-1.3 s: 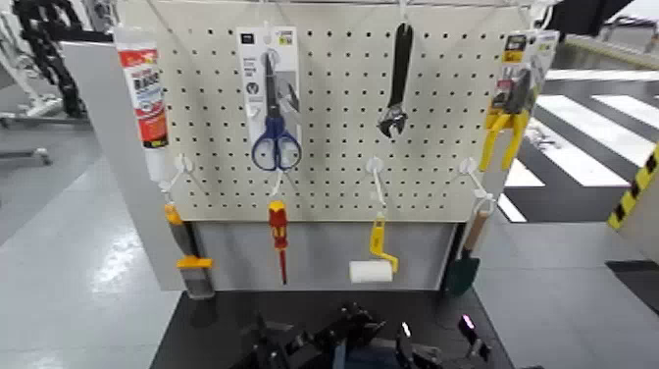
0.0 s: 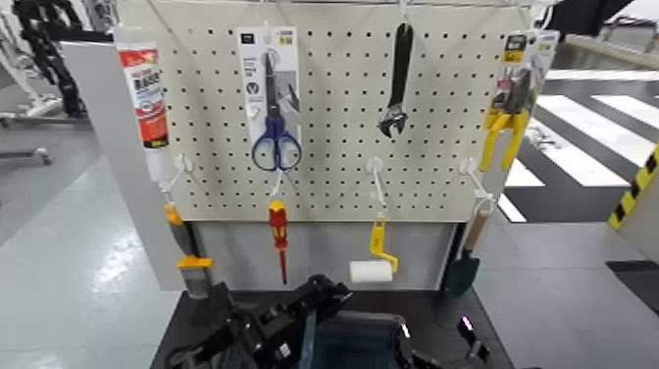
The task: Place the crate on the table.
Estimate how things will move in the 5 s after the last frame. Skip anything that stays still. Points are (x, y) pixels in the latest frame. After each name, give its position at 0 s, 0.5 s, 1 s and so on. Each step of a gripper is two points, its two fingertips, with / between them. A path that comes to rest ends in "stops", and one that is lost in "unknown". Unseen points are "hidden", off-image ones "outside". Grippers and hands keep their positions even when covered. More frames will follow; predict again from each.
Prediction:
dark blue crate with handle: (314, 353) (312, 344) (311, 342) (310, 340) (309, 339) (310, 342) stops
left gripper: (350, 293)/(346, 299) (349, 284)/(345, 290) (348, 280)/(344, 286) (346, 278)/(343, 284) (345, 276)/(342, 282) (338, 267)/(343, 285) (325, 258)/(338, 295) (313, 256)/(330, 301) (305, 262)/(317, 303) (289, 275)/(292, 314) (266, 289)/(261, 327)

